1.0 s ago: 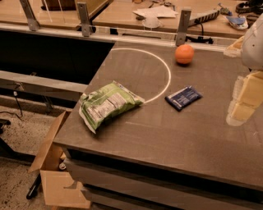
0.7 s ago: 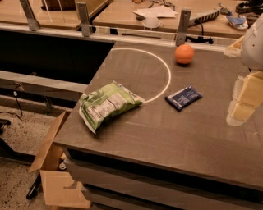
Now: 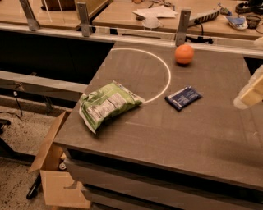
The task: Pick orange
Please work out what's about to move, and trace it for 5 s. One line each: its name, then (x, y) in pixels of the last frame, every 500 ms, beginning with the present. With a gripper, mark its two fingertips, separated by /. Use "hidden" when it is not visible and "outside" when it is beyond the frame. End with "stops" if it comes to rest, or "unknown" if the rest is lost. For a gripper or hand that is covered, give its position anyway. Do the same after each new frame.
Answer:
robot gripper: (238, 104)/(256, 43) (235, 88)/(261, 40) (232, 82)/(261, 41) (225, 78)/(261, 43) (212, 71)/(250, 43) (201, 67)/(237, 42) (191, 65)/(224, 41) (181, 63)/(211, 42) (174, 61)/(196, 44) (175, 56)/(184, 46) (175, 55)/(182, 46)

